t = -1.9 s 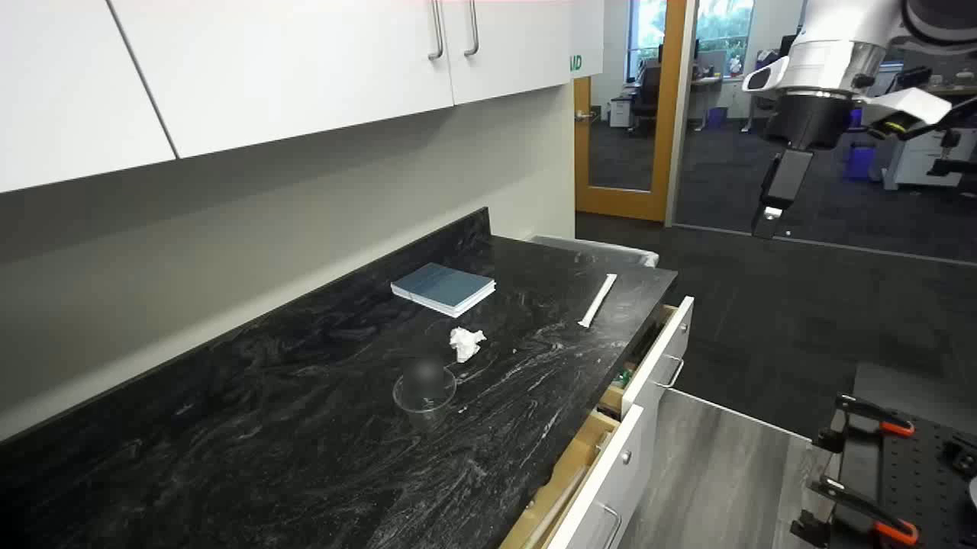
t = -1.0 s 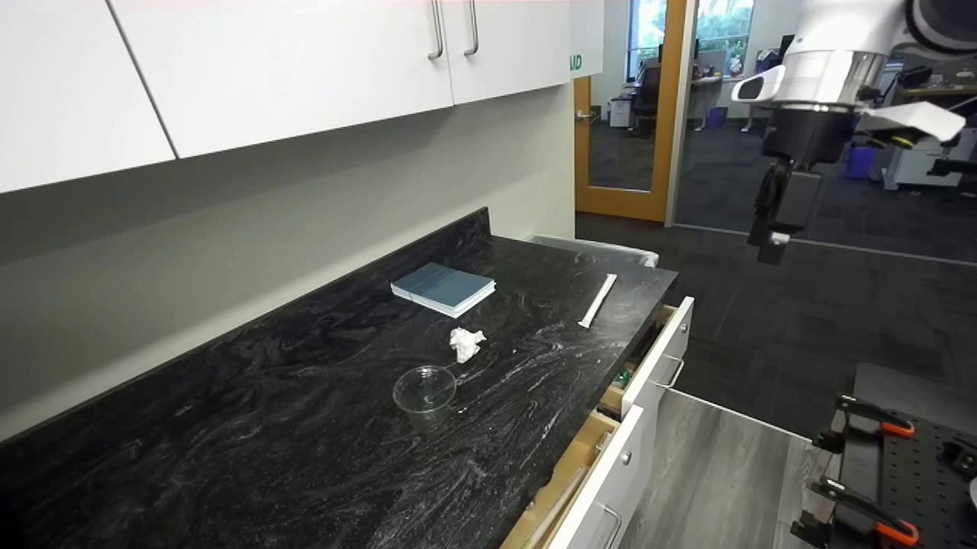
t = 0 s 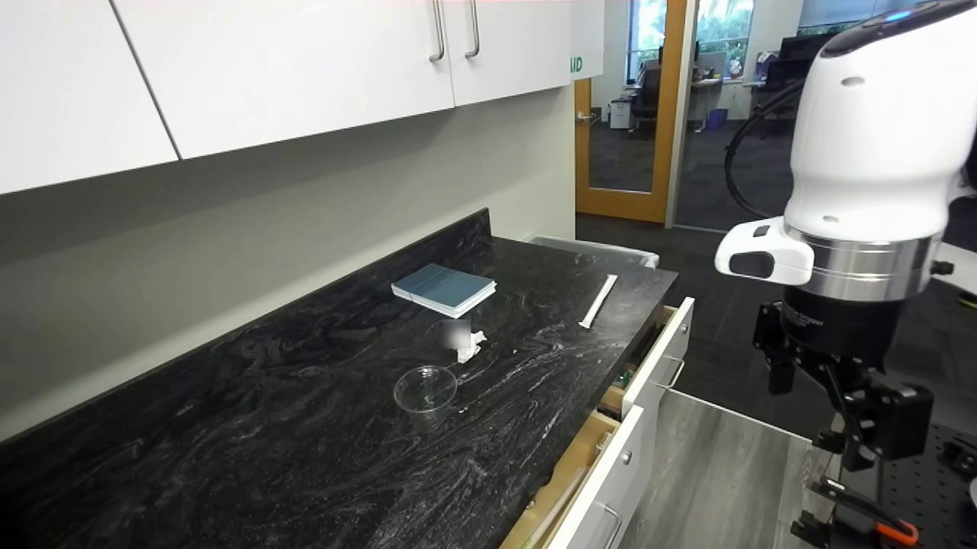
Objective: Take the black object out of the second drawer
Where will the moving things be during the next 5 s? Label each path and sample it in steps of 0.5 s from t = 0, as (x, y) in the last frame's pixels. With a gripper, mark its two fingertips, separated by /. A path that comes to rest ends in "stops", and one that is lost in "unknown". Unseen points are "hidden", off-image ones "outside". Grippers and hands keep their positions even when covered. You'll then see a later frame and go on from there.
gripper: (777, 393)/(851, 461) (715, 431)/(767, 518) (687, 434)/(712, 521) (690, 447)/(716, 535) (714, 465)/outside (670, 538)/outside outside outside (611, 544)/outside (590, 536)/outside outside

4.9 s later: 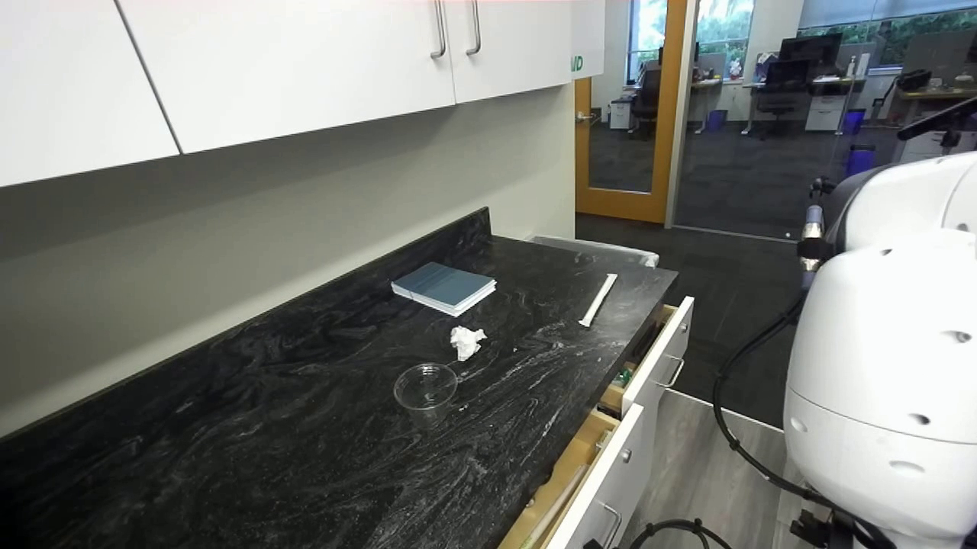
white-fronted wooden drawer: (585, 488) (587, 488) (596, 489) (611, 490) (629, 493) (643, 496) stops
black tool with metal tip: hidden (539, 481) (557, 490) (585, 506) (622, 525) (648, 537) stops
gripper: (590, 547)/outside outside outside outside outside outside outside outside outside outside (709, 462)/outside

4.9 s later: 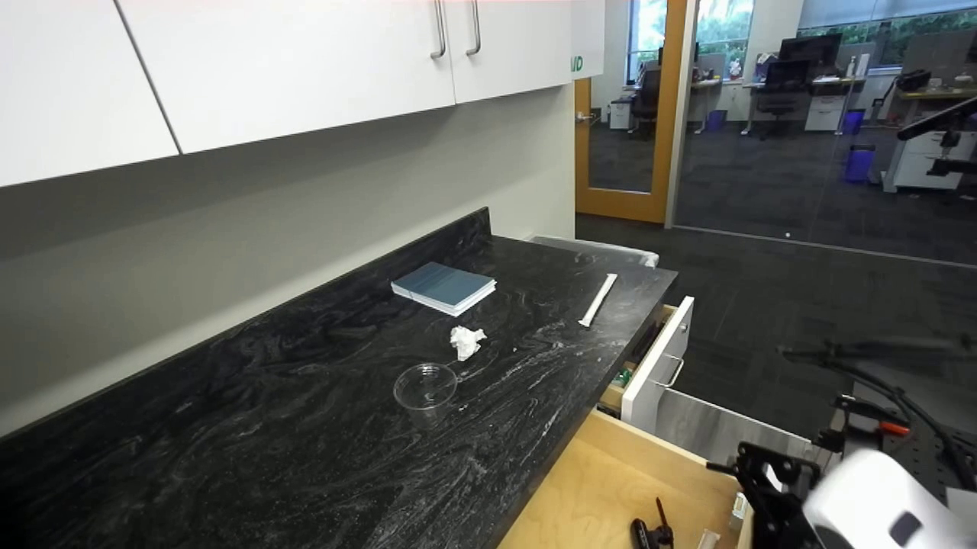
gripper: (714, 477)/outside (711, 430)/(686, 501) (707, 442)/(683, 512) (690, 451)/(692, 534) (677, 452)/(687, 537) (661, 451)/(694, 531) (660, 451)/(695, 531) (665, 471)/(720, 547) (669, 479)/(745, 537) (670, 483)/(747, 540) (658, 474)/(736, 511)

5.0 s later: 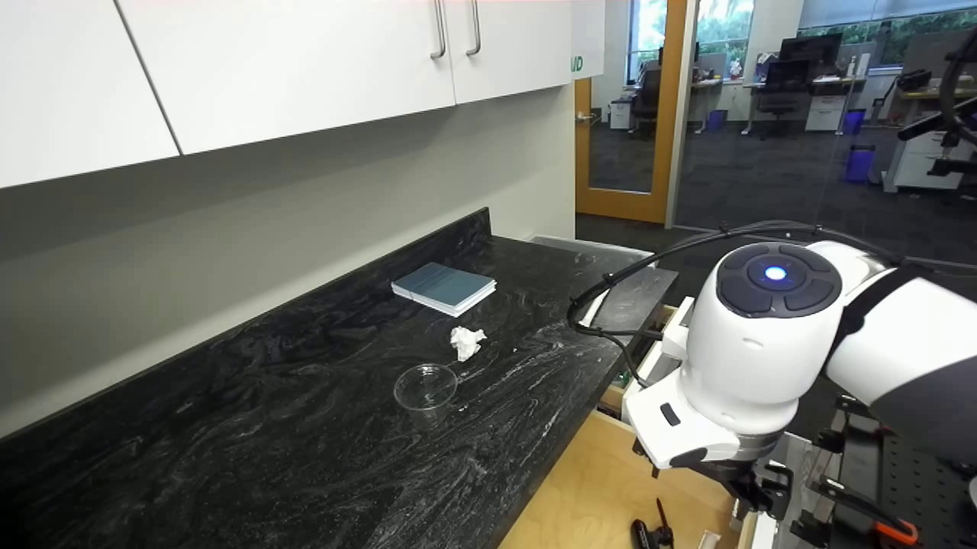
gripper: (658, 474)/(736, 511) (638, 461)/(707, 484) (632, 482)/(699, 498) (650, 516)/(715, 524) (632, 522)/(697, 526) (610, 545)/(676, 545) outside outside outside outside outside

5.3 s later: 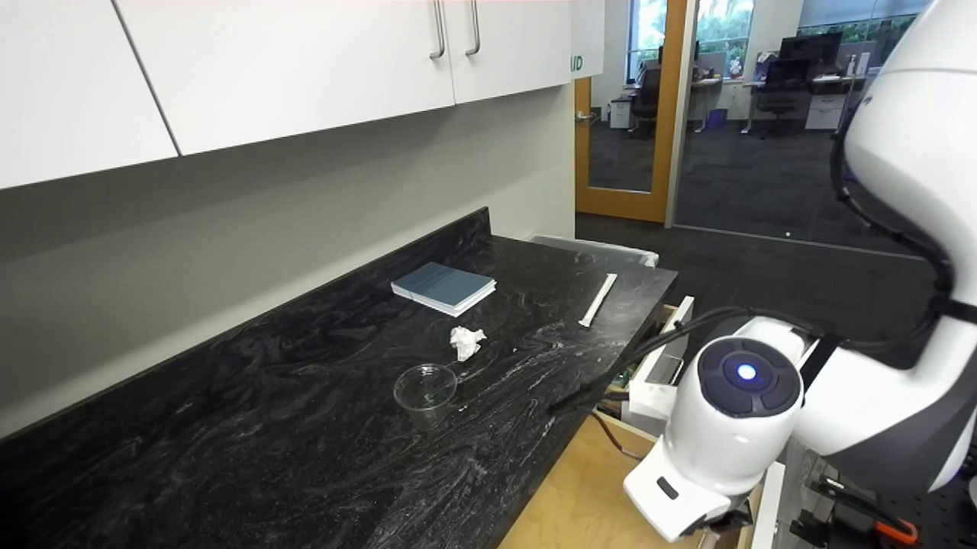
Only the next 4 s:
black tool with metal tip: (699, 518) (718, 460) (686, 421) (624, 350) (602, 316) (591, 318) (557, 325) (541, 348) (536, 360)
gripper: (665, 524)/(685, 529) (681, 457)/(701, 462) (656, 433)/(674, 442) (599, 344)/(611, 355) (580, 305)/(587, 316) (570, 304)/(577, 315) (536, 312)/(540, 322) (520, 334)/(522, 344) (508, 321)/(513, 346)

